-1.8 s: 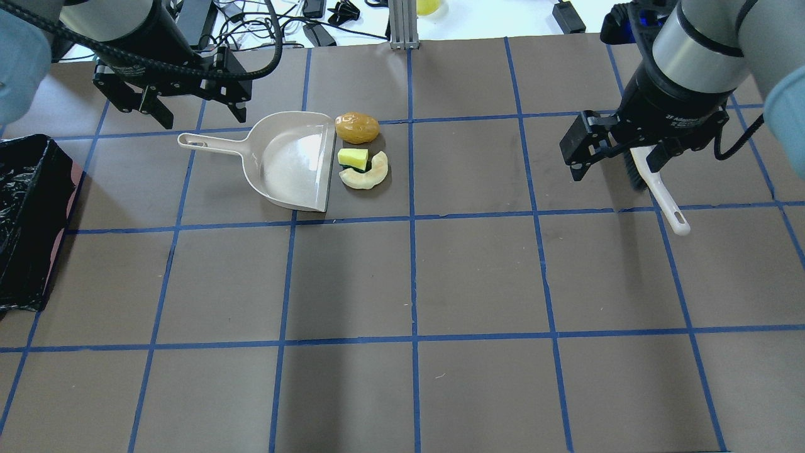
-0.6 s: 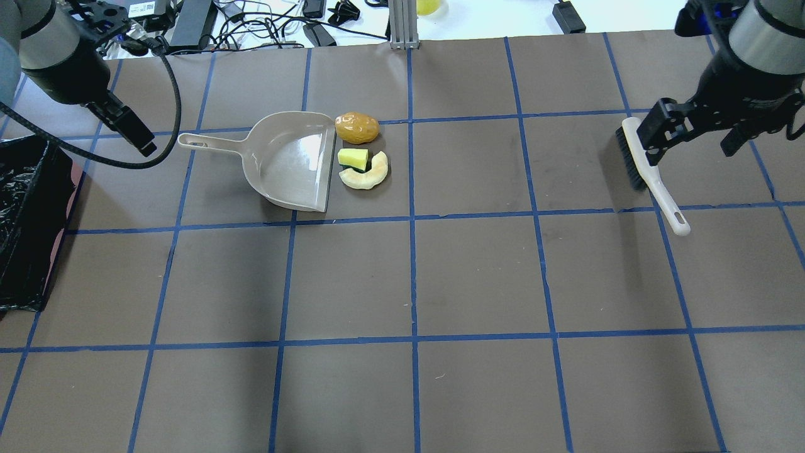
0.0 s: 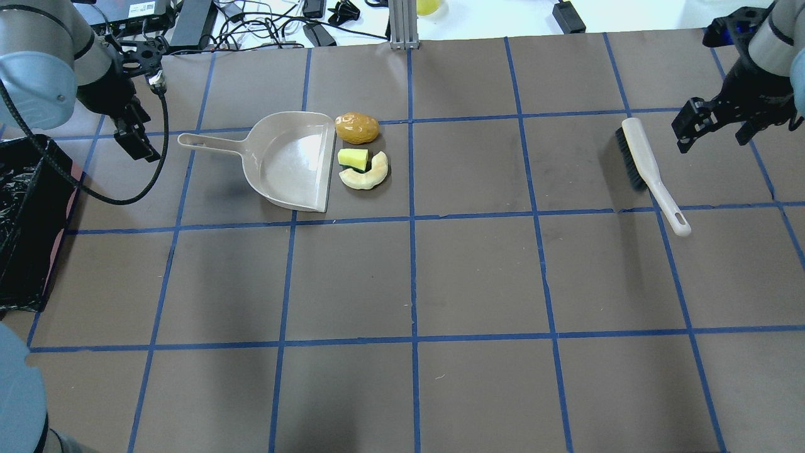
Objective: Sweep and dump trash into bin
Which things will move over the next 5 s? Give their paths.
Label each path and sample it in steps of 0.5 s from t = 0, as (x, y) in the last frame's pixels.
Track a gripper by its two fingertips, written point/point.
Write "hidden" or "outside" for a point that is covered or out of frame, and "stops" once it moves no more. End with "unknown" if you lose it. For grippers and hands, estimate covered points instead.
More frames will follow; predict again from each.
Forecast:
white hand brush with black bristles: (649, 171) (649, 171) (649, 171) (649, 171) (649, 171) (640, 156) (587, 145) (511, 151) (456, 153) (415, 156) (387, 161)
robot's left gripper: (146, 123)/(156, 160) (178, 118)/(180, 153) (195, 121)/(193, 155) (200, 128)/(197, 161) (209, 132)/(205, 165) (212, 138)/(208, 169) (213, 141)/(208, 171) (213, 151)/(211, 163) stops
robot's right gripper: (682, 148)/(737, 141) (665, 179)/(715, 175) (652, 203)/(699, 199) (649, 213)/(694, 210) (659, 216)/(676, 215) (657, 206)/(671, 205) (594, 183)/(608, 182) (510, 196)/(524, 195) (454, 195)/(466, 195) (413, 199)/(425, 199) (384, 205)/(396, 205)

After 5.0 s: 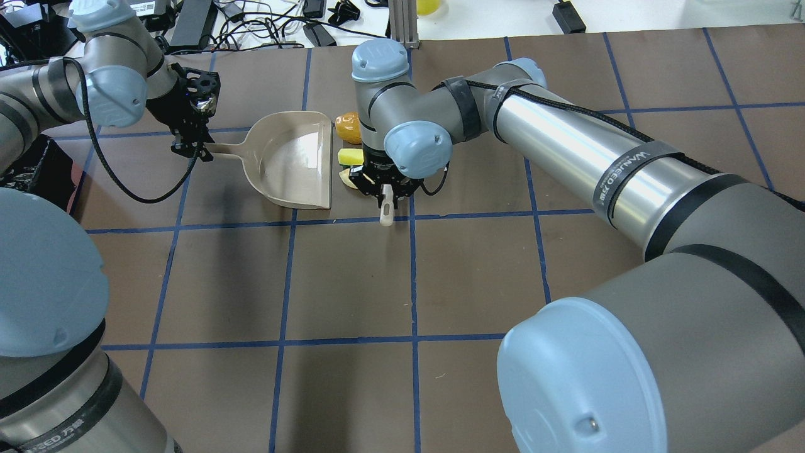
beige dustpan: (273, 159) (273, 159) (273, 159) (273, 159) (273, 158) (269, 149) (235, 131) (168, 124) (75, 141) (15, 161) hidden
white hand brush with black bristles: (386, 161) (355, 163) (328, 168) (302, 172) (316, 168) (359, 156) (444, 134) (569, 121) (643, 122) (649, 134) (647, 140)
orange-brown bread roll: (357, 127) (339, 128) hidden hidden (286, 135) (279, 127) (243, 111) (178, 106) (85, 121) (17, 139) hidden
yellow sponge piece: (352, 157) (322, 163) (299, 162) (278, 159) (273, 159) (270, 154) (237, 138) (173, 133) (78, 151) (13, 167) hidden
pale curved pastry: (364, 174) (334, 182) hidden hidden (288, 182) (283, 174) (251, 157) (189, 152) (94, 173) (22, 190) hidden
robot's left gripper: (213, 149)/(210, 161) (212, 149)/(210, 161) (213, 149)/(210, 161) (213, 148)/(210, 160) (213, 147)/(211, 159) (210, 143)/(208, 155) (170, 129)/(169, 142) (99, 130)/(99, 143) outside outside outside
robot's right gripper: (383, 205)/(395, 205) (351, 207)/(363, 209) (310, 209)/(323, 211) (280, 213)/(293, 216) (301, 214)/(314, 216) (352, 201)/(365, 203) (423, 184)/(438, 186) (567, 166)/(582, 167) (651, 166)/(666, 165) (657, 179)/(671, 178) (656, 183)/(670, 182)

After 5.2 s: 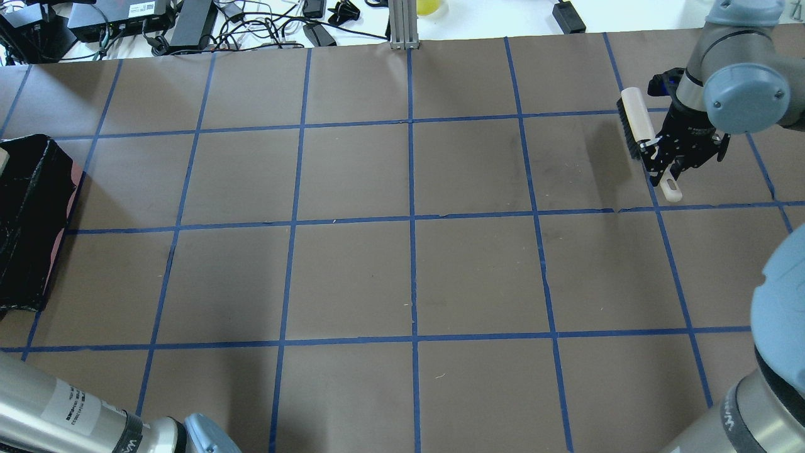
white hand brush with black bristles: (646, 141) (644, 146) (642, 151) (641, 157) (639, 164) stops
robot's right gripper: (654, 183)/(668, 182) (653, 186)/(667, 185) (651, 193)/(665, 193) (649, 195)/(665, 194) (643, 184)/(681, 182) (659, 145)/(713, 141) (647, 116)/(709, 111) (607, 115)/(669, 109) (559, 120)/(620, 107) stops

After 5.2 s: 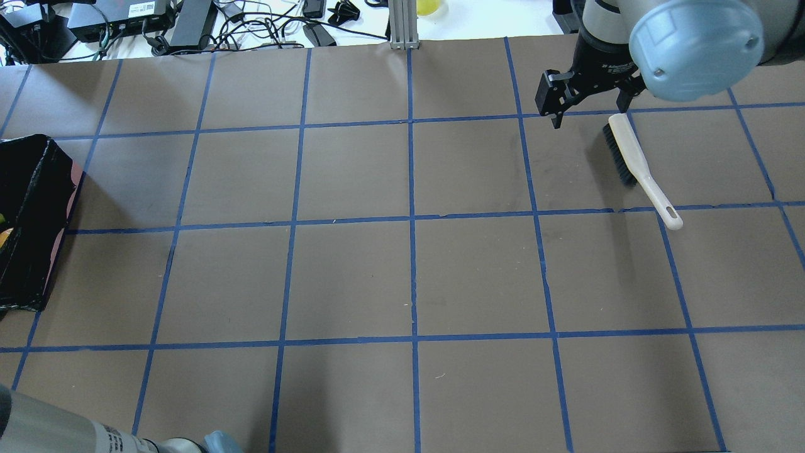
beige dustpan: hidden hidden hidden (68, 123) (141, 134) (213, 144) (275, 154) (273, 159) (271, 163) stops
robot's left gripper: outside outside outside outside (122, 91)/(120, 107) (185, 133)/(183, 146) (209, 143)/(207, 156) (215, 145)/(212, 157) (207, 149)/(204, 162) (213, 152)/(210, 165) (212, 139)/(208, 165)
robot's right gripper: (558, 123)/(618, 109) (557, 123)/(618, 109) (558, 122)/(619, 108) (557, 120)/(622, 107) (543, 140)/(607, 132) (540, 151)/(604, 147) stops

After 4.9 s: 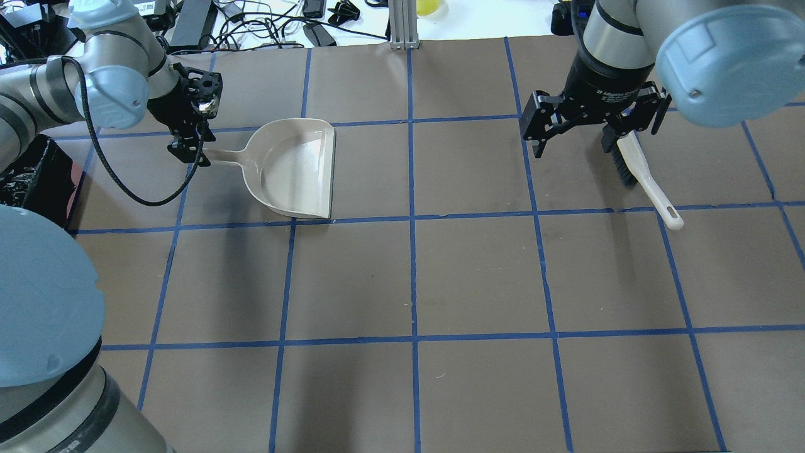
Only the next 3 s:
robot's left gripper: (212, 147)/(209, 164) (216, 115)/(218, 151) (200, 109)/(216, 141) (184, 109)/(224, 131) (182, 128)/(242, 128) (177, 134)/(241, 127) (168, 133)/(233, 127)
robot's right gripper: (538, 153)/(601, 149) (538, 156)/(601, 151) (539, 154)/(602, 149) (544, 150)/(609, 145) (547, 147)/(614, 142) stops

